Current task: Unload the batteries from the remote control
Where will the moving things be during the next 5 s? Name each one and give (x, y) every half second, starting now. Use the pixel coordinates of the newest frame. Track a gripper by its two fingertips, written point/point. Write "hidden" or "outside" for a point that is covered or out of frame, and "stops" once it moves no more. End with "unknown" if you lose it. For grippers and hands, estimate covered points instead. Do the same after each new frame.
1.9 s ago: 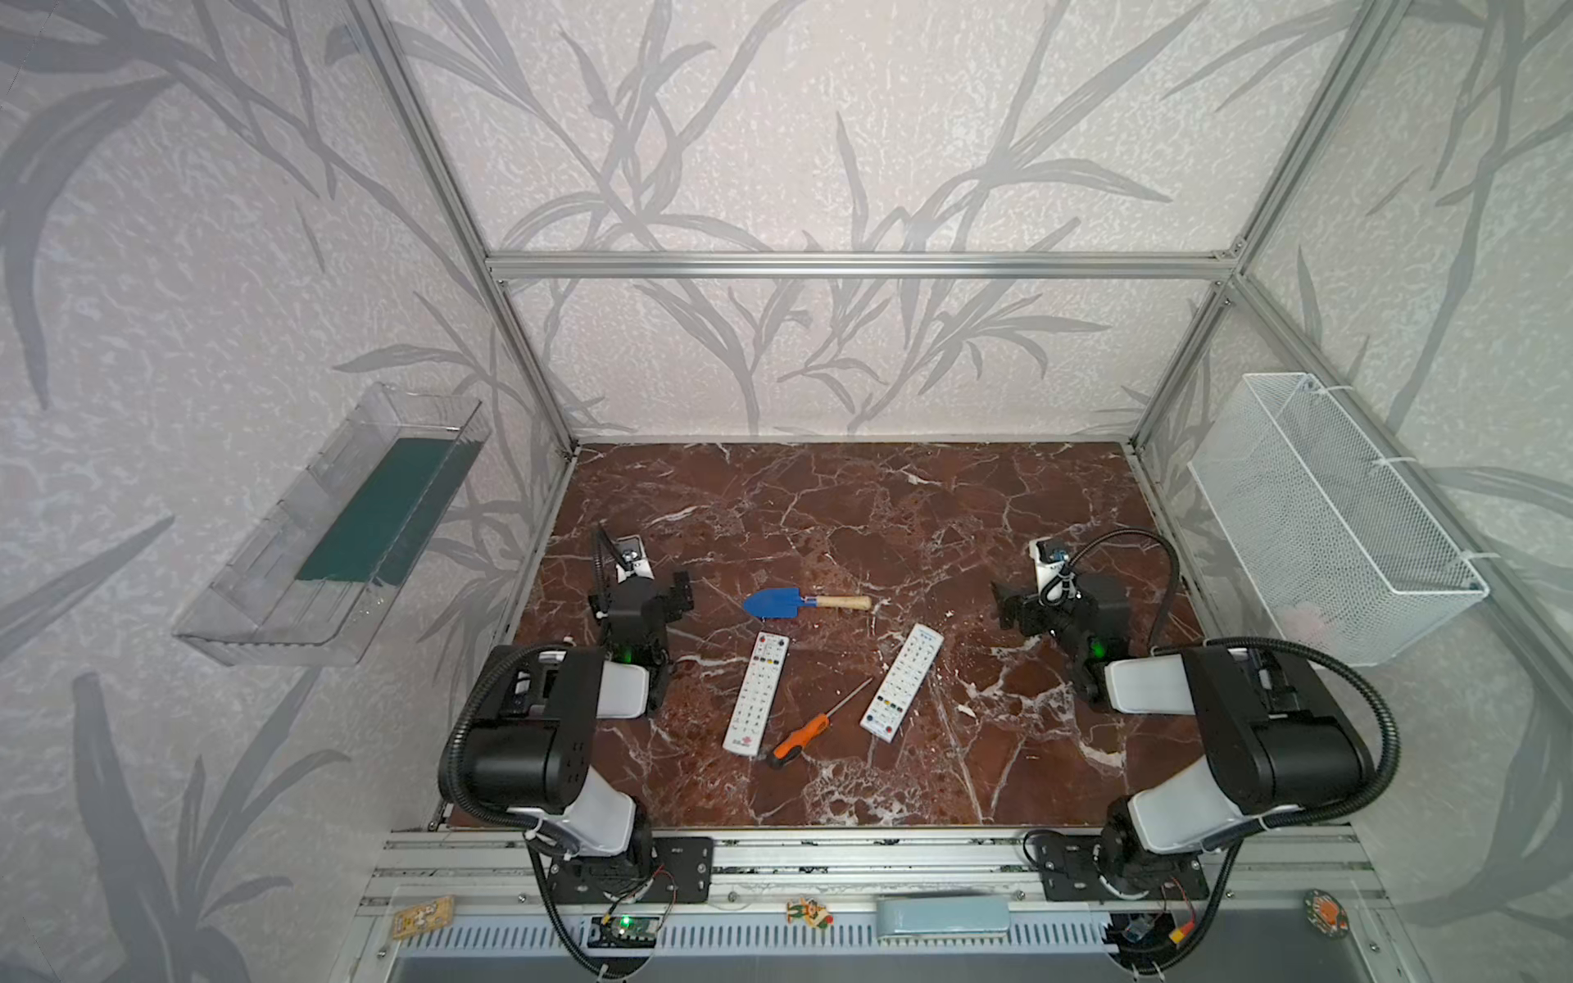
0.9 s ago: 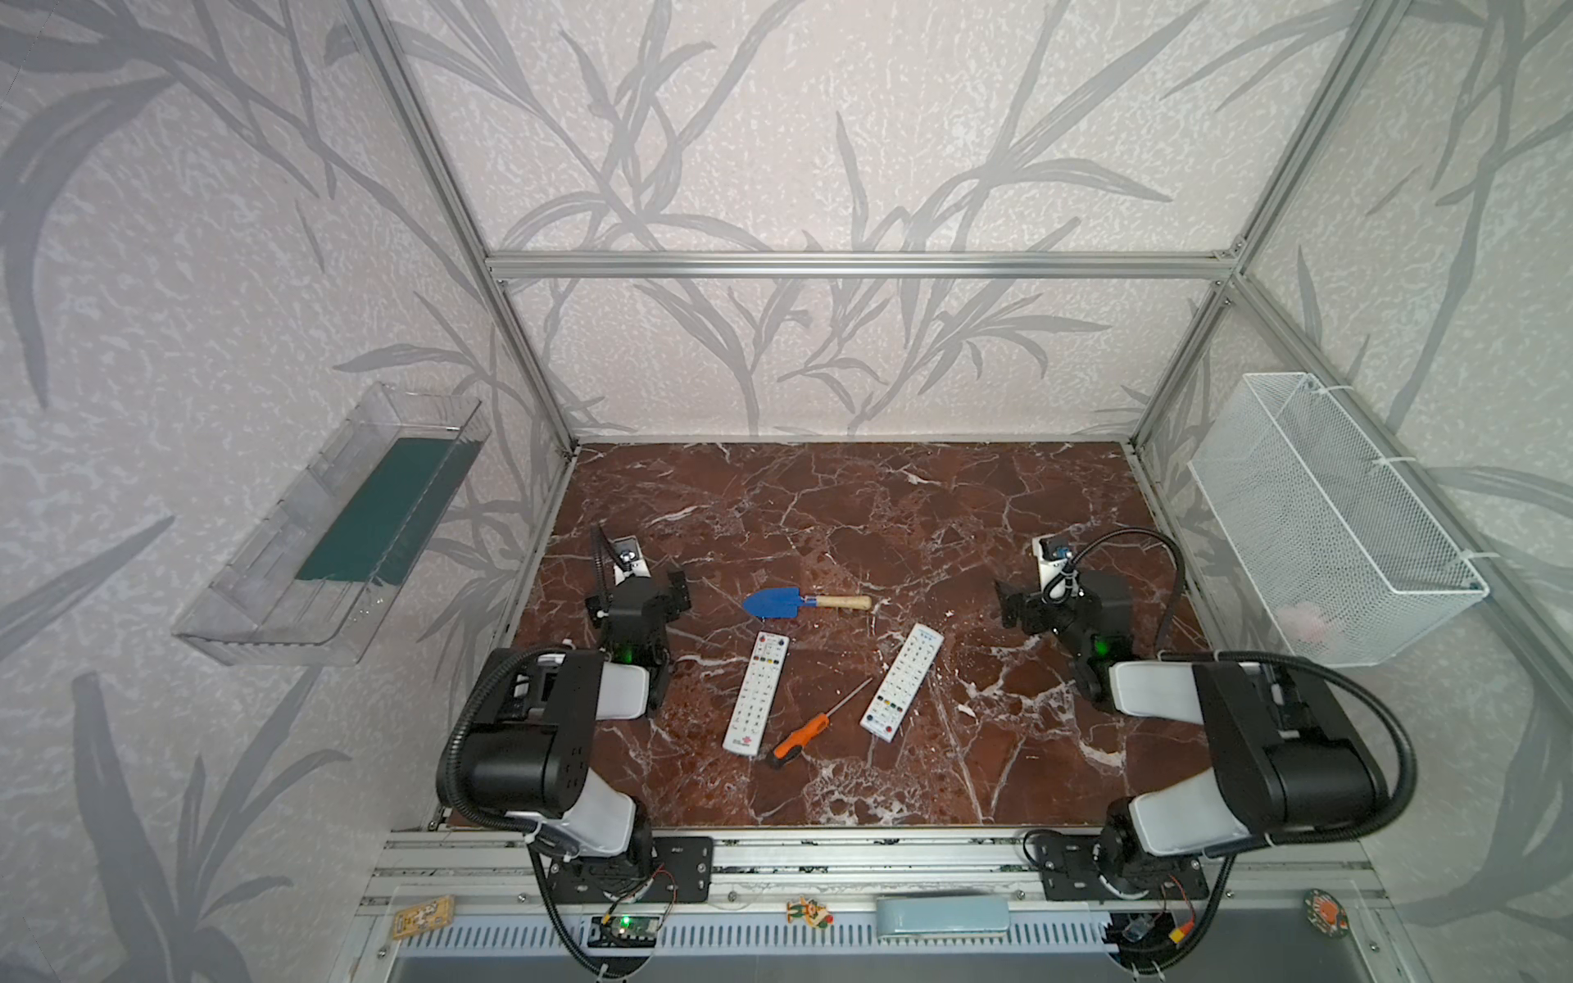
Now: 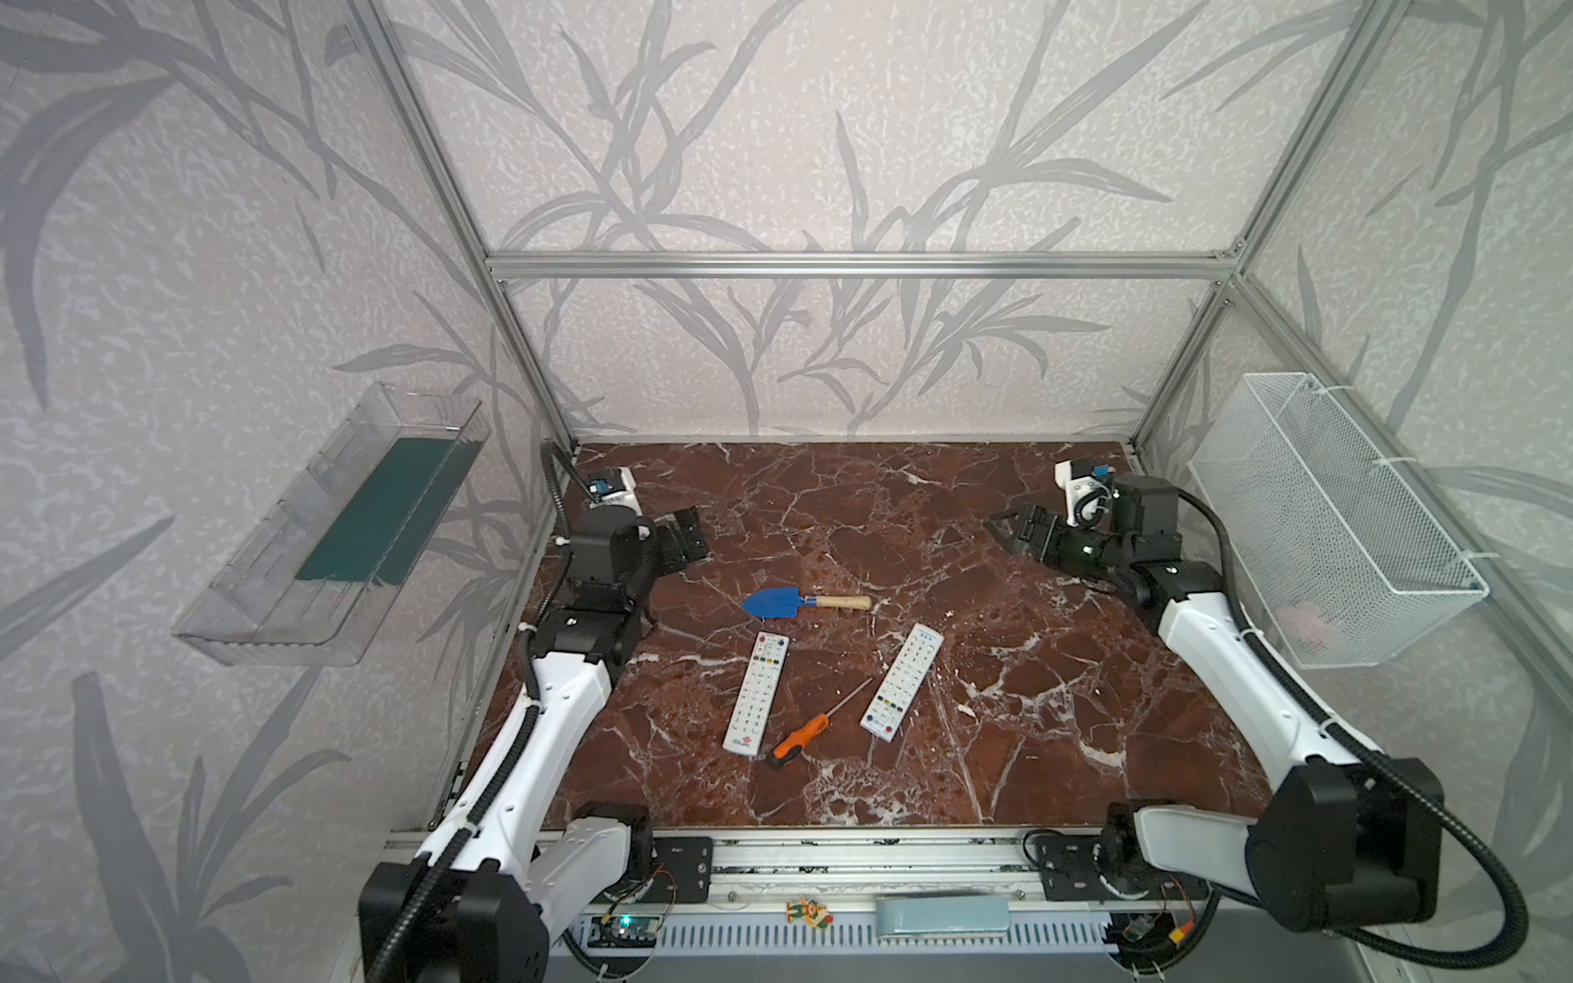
robot's left gripper: (634, 528)/(696, 511) (722, 581)/(778, 574) (790, 612)/(837, 610) (850, 631)/(890, 635) (877, 659)/(905, 661) (888, 650)/(914, 653) (855, 631)/(892, 637) (774, 603)/(817, 605) (768, 619)/(811, 622) stops
robot's right gripper: (983, 522)/(1022, 539) (926, 605)/(969, 615) (910, 647)/(952, 662) (911, 661)/(950, 679) (915, 668)/(948, 684) (917, 671)/(946, 684) (906, 686)/(959, 692) (883, 683)/(945, 688) (877, 669)/(940, 675) (887, 662)/(940, 668) (909, 653)/(939, 664)

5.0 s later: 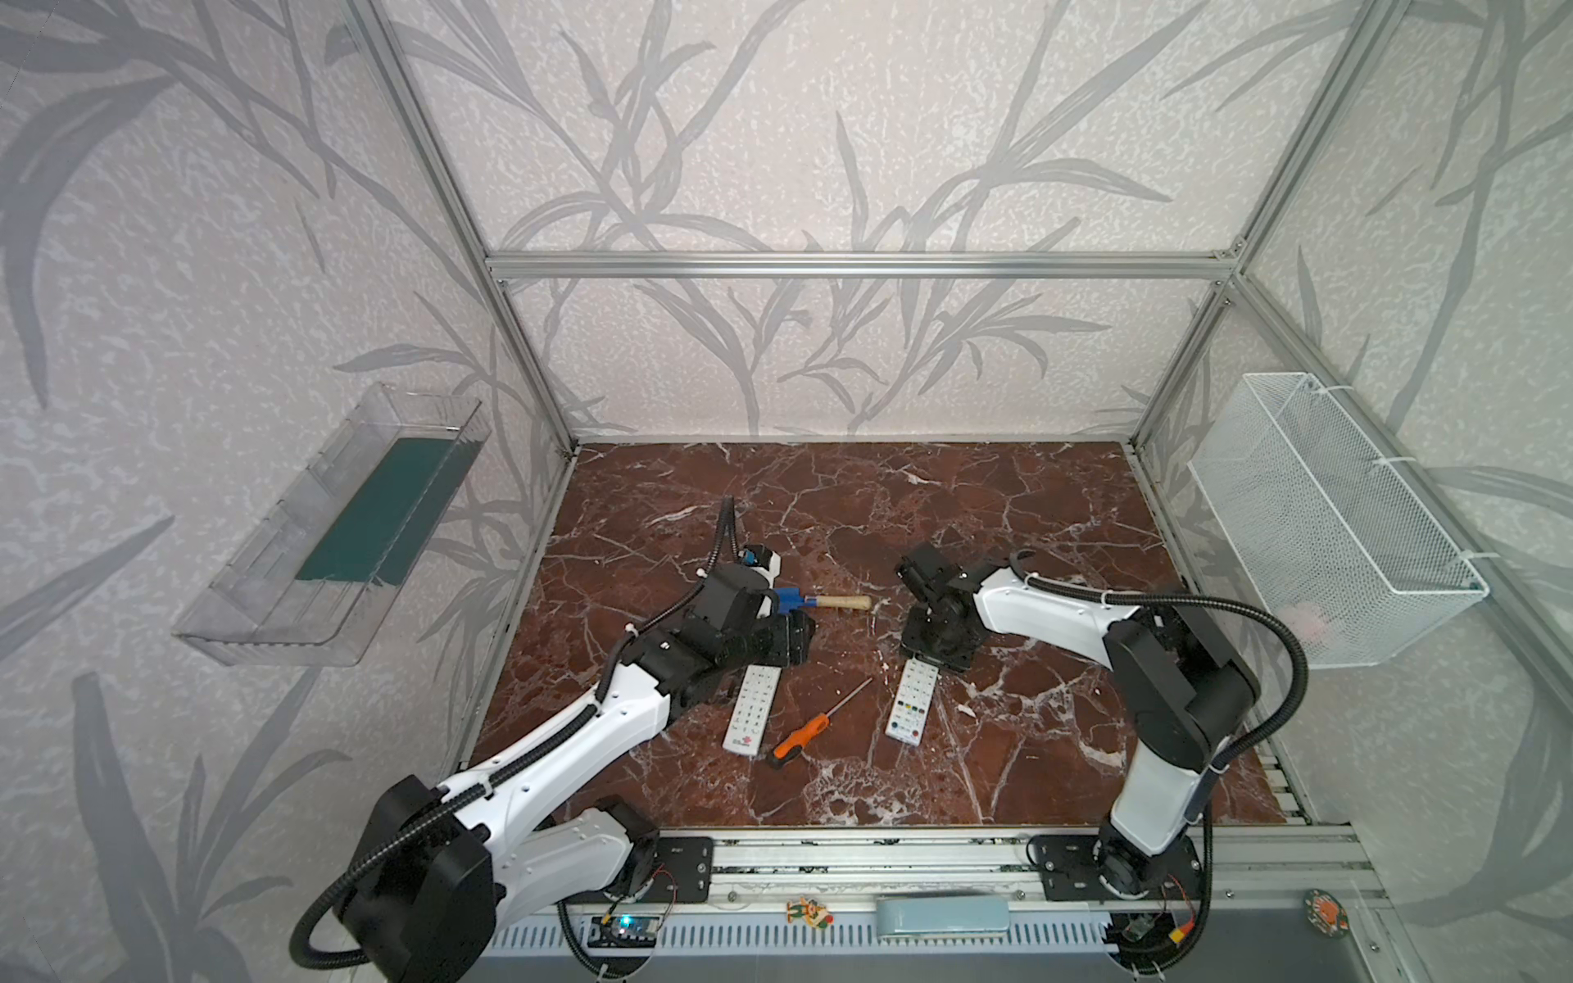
white remote with coloured buttons: (917, 686) (924, 661) (926, 643) (921, 636) (919, 602) (919, 551) (917, 533) (917, 535) (916, 545) (895, 582) (872, 643)
small white battery cover: hidden hidden hidden hidden hidden hidden (922, 477) (923, 478) (925, 492) (915, 544) (907, 624)
robot's left gripper: (769, 623)/(813, 625) (829, 636)/(870, 656) (853, 651)/(870, 719) (906, 641)/(921, 713) (858, 600)/(910, 662) (862, 602)/(892, 599) (912, 583)/(909, 570) (917, 591)/(917, 585) (918, 597)/(919, 594) (854, 616)/(878, 627) (830, 650)/(848, 675)
robot's right gripper: (909, 653)/(939, 664) (920, 610)/(945, 627) (919, 609)/(939, 632) (918, 594)/(932, 622) (925, 572)/(934, 596) (919, 492)/(917, 493) (918, 497)/(913, 495) (918, 499)/(913, 499) (921, 499)/(914, 503) (964, 530)/(999, 545) (949, 605)/(985, 622)

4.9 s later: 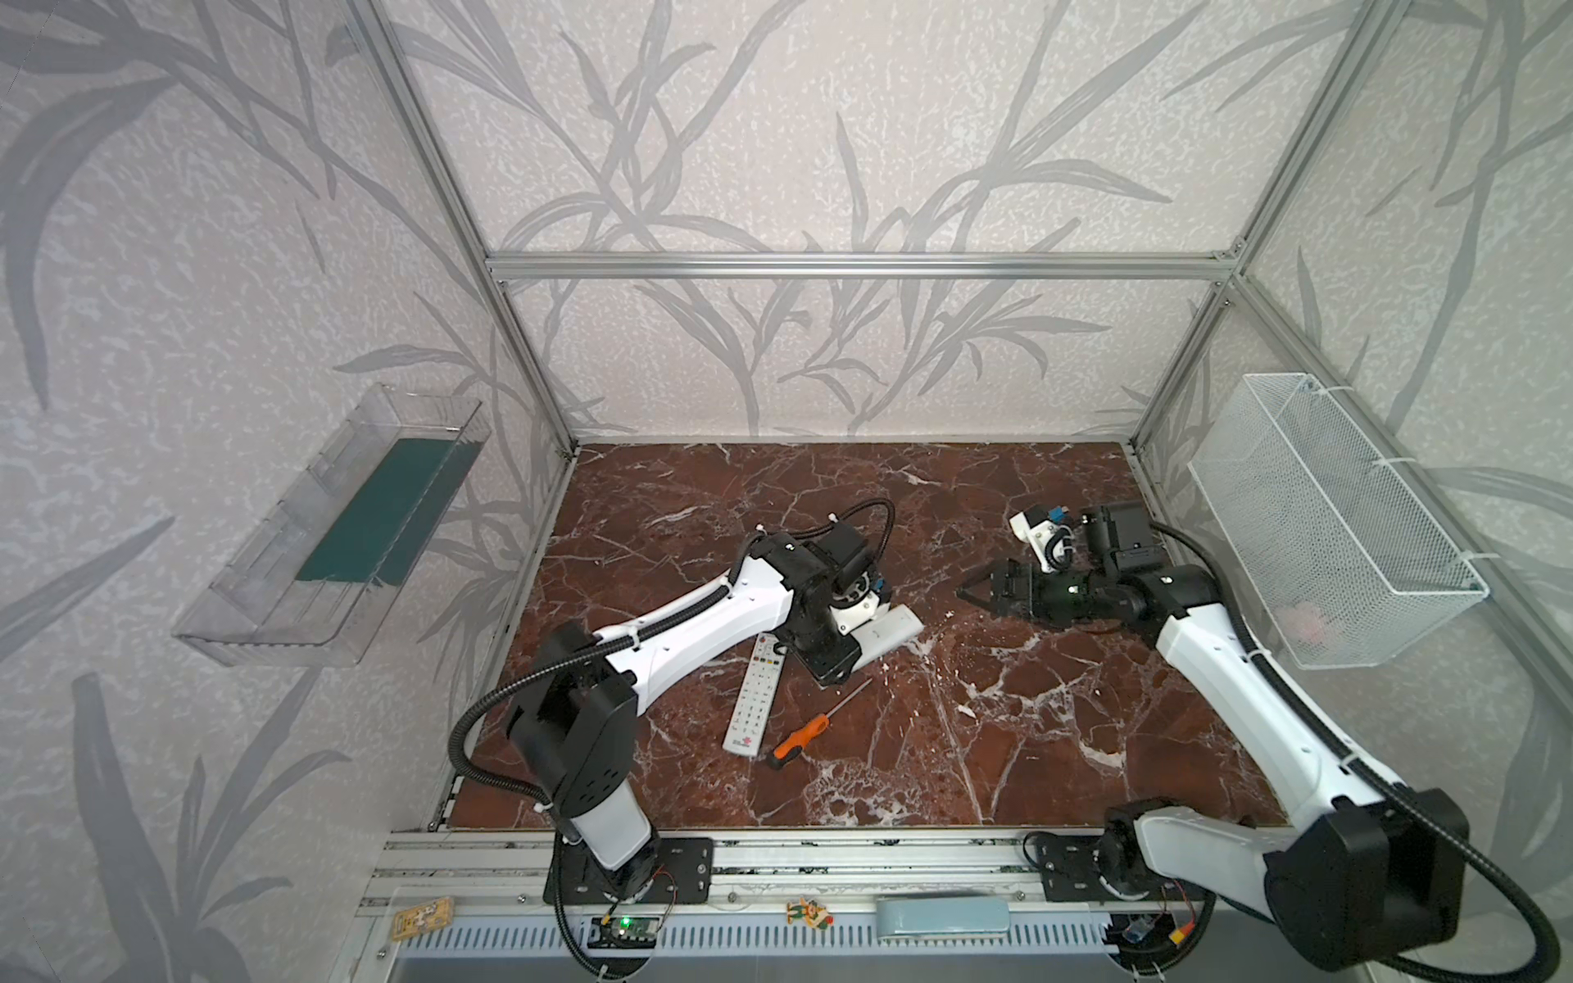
white remote with coloured buttons: (868, 644) (890, 641) (897, 644) (902, 641) (912, 641) (920, 637) (911, 617) (902, 596) (897, 576) stops
small white battery cover: (902, 624) (927, 624) (934, 624) (939, 622) (951, 620) (962, 615) (955, 597) (947, 577) (944, 559) stops
robot's left gripper: (825, 657)/(844, 680) (844, 650)/(860, 678) (847, 659)/(863, 687) (845, 663)/(861, 691) (819, 634)/(856, 678) (803, 611)/(849, 632) (782, 600)/(825, 600) (805, 580)/(831, 564) (832, 587)/(846, 568) (852, 576)/(857, 561) (858, 585)/(861, 577)
robot's right gripper: (957, 593)/(997, 606) (911, 620)/(936, 638) (907, 618)/(916, 627) (907, 618)/(912, 624) (922, 615)/(929, 621) (943, 606)/(950, 613) (933, 587)/(938, 595) (926, 560)/(929, 567) (927, 545)/(928, 552) stops

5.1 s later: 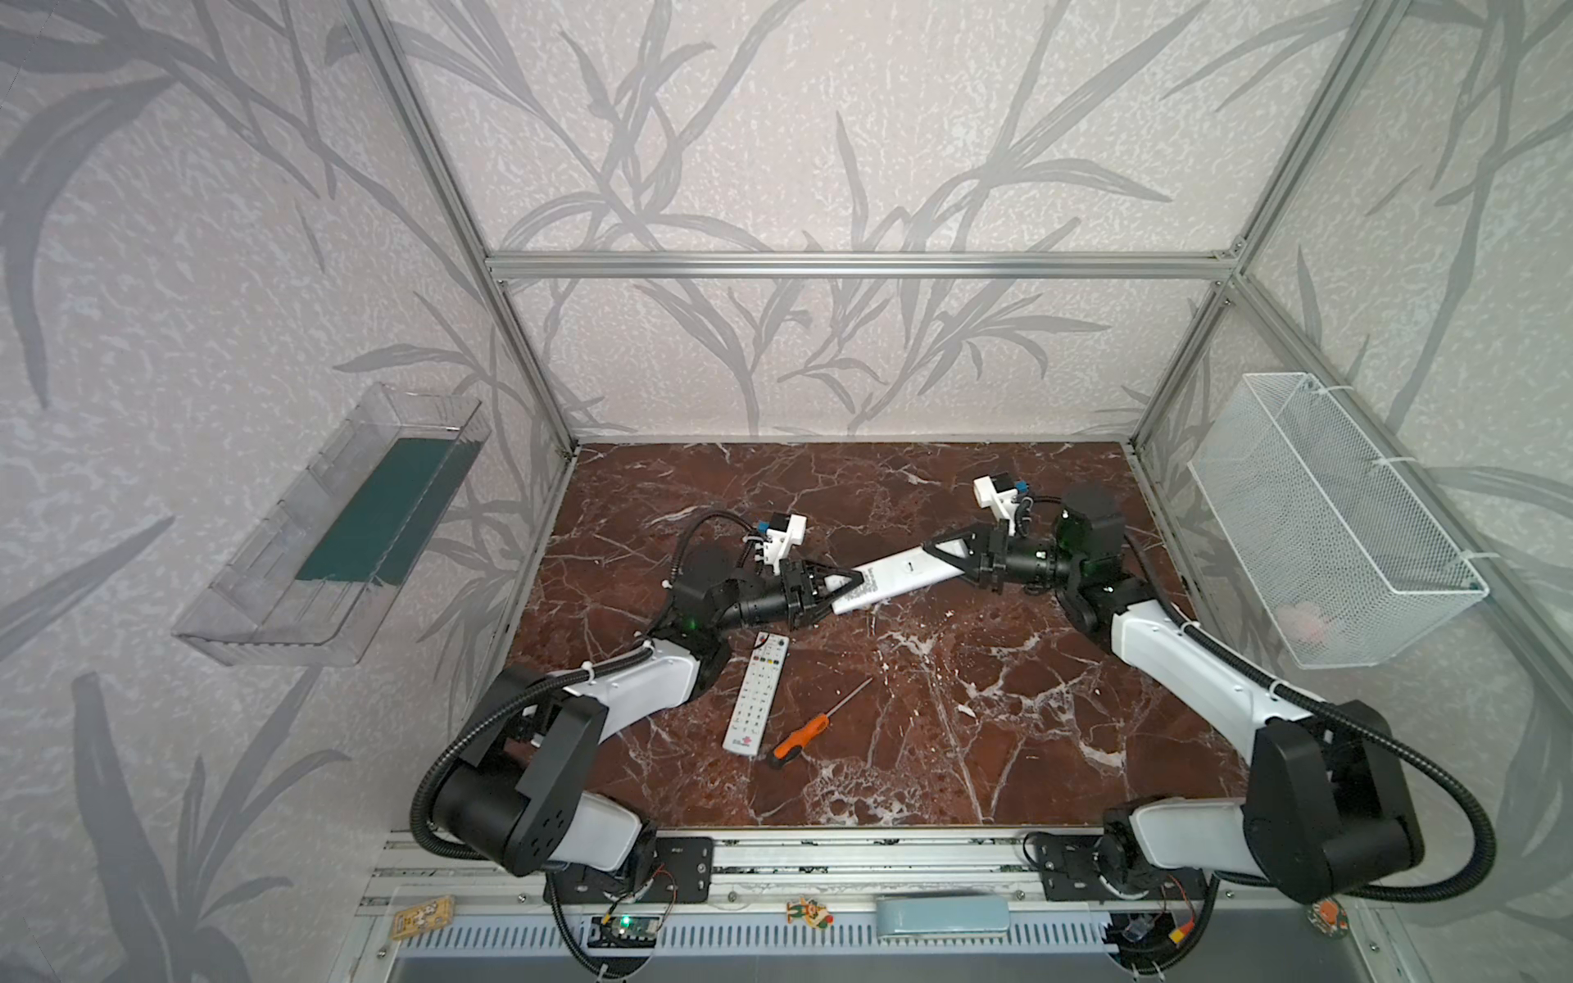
white remote with coloured buttons: (897, 575) (902, 587) (901, 601) (884, 623) (875, 637) (874, 649) stops
small white battery cover: (944, 558) (949, 575) (945, 594) (923, 626) (913, 645) (911, 661) stops
robot's left gripper: (861, 588)/(863, 580) (867, 590)/(868, 585) (866, 604)/(869, 599) (856, 617)/(861, 614) (853, 627)/(859, 625) (855, 638)/(862, 636) stops
robot's right gripper: (924, 544)/(926, 551) (925, 546)/(931, 566) (947, 561)/(974, 590) (965, 585)/(1007, 606) (936, 616)/(978, 627) (914, 645)/(958, 654) (911, 657)/(955, 668) (905, 662)/(949, 674) stops

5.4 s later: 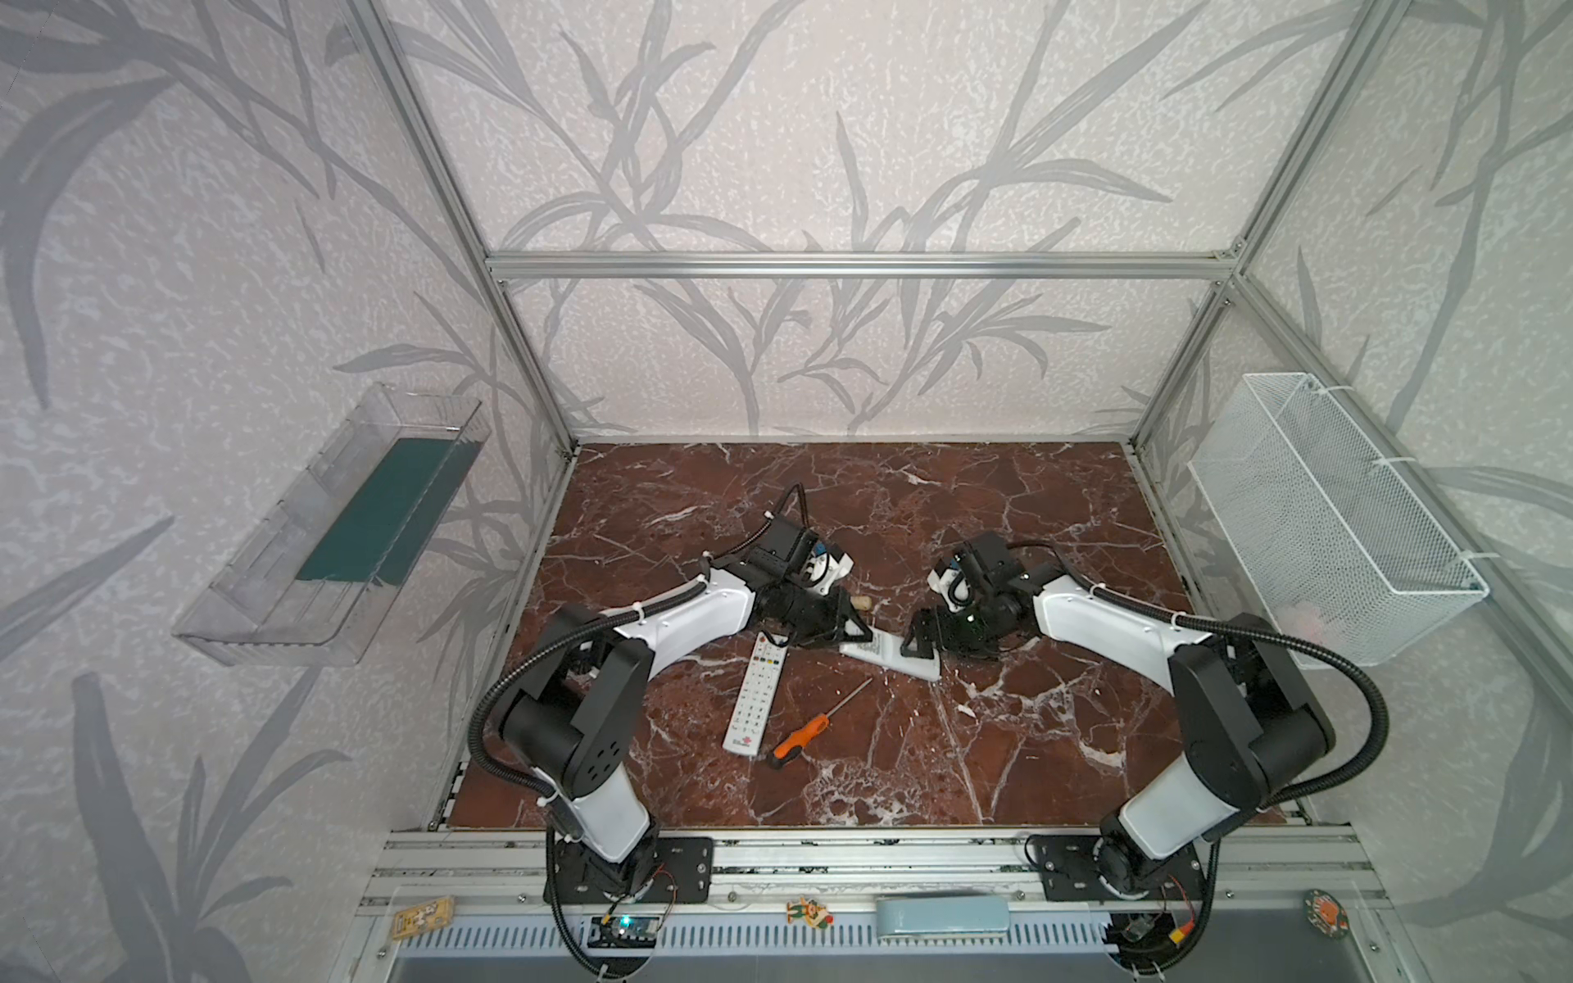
small white battery cover: (922, 664) (924, 661) (941, 655) (944, 654) (948, 652) (954, 650) (966, 645) (969, 655) stops
robot's right gripper: (901, 654)/(945, 659) (919, 653)/(973, 648) (964, 653)/(1019, 662) (943, 645)/(988, 655) (930, 660)/(954, 662) (943, 655)/(951, 656) (972, 644)/(979, 644) (988, 653)/(997, 655) (969, 653)/(1013, 667) (982, 623)/(1037, 634) (975, 617)/(1026, 629)

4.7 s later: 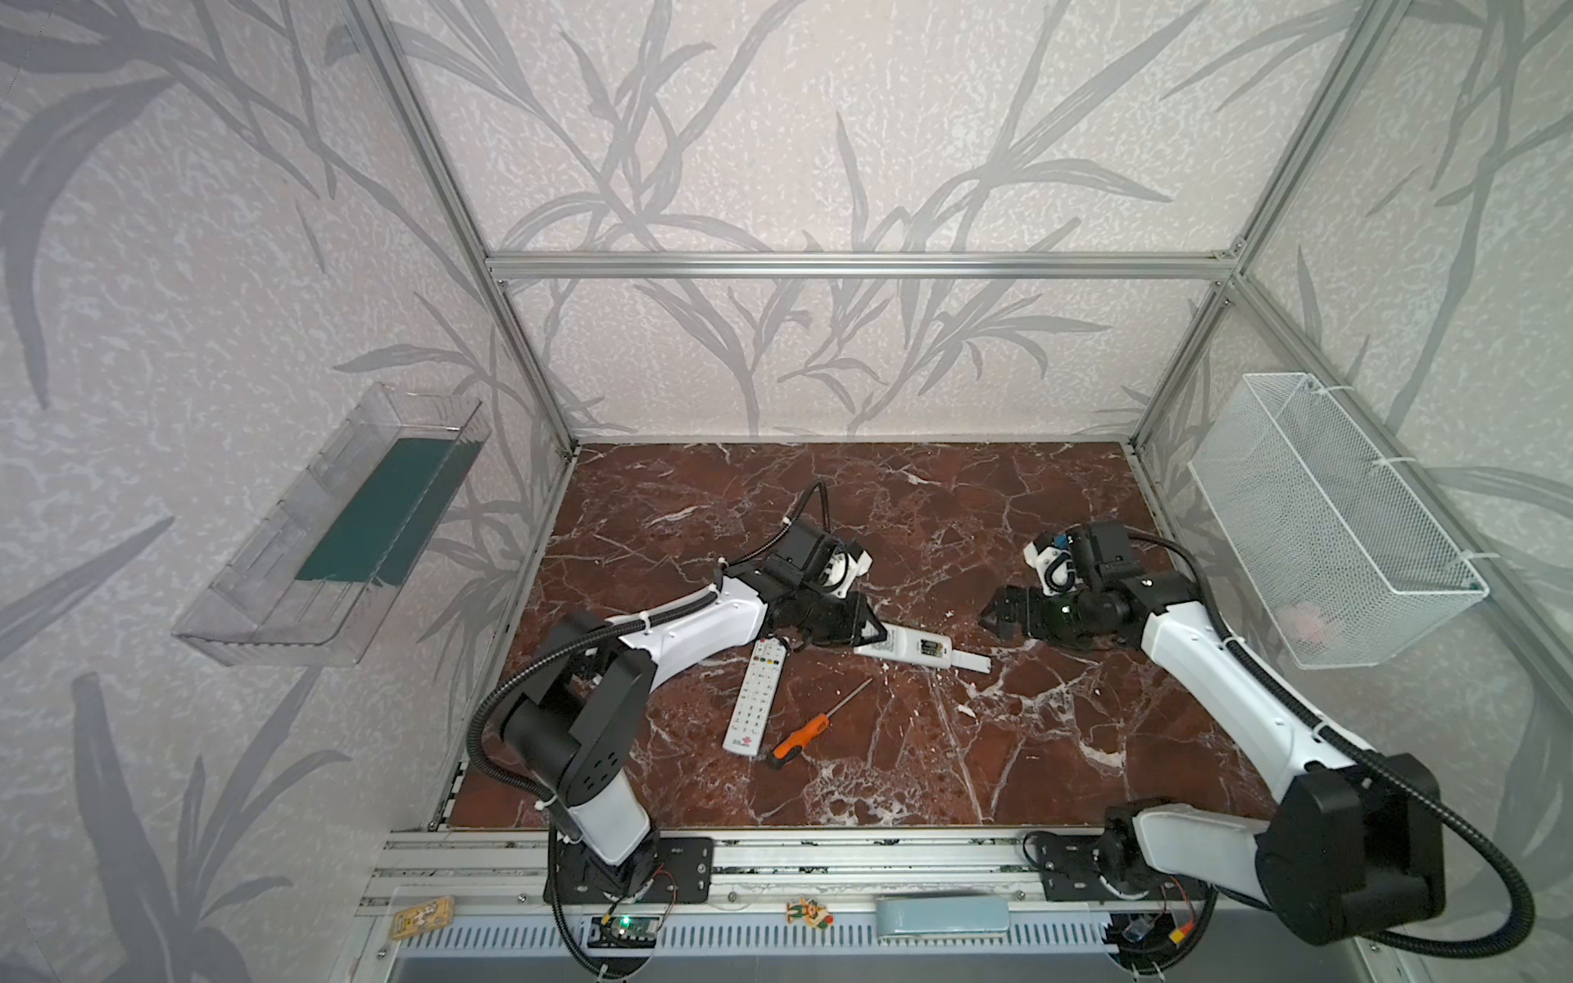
orange-handled screwdriver: (818, 723) (818, 723) (818, 723) (818, 723) (818, 723) (818, 723) (819, 724) (824, 732) (833, 737) (853, 568) (875, 516)
robot's left gripper: (873, 640)/(883, 640) (854, 647)/(865, 645) (836, 641)/(850, 638) (804, 643)/(835, 639) (768, 655)/(819, 652) (780, 695)/(836, 714) (800, 716)/(835, 733) (816, 731)/(833, 740) (832, 738)/(844, 743) (855, 567)/(863, 564) (876, 515)/(878, 511)
robot's right gripper: (980, 621)/(1034, 632) (973, 616)/(1024, 628) (970, 616)/(1020, 629) (965, 618)/(1014, 630) (952, 626)/(1001, 633) (951, 625)/(998, 632) (952, 628)/(999, 636) (955, 628)/(1003, 636) (962, 630)/(1012, 636) (962, 581)/(996, 588) (915, 576)/(928, 583)

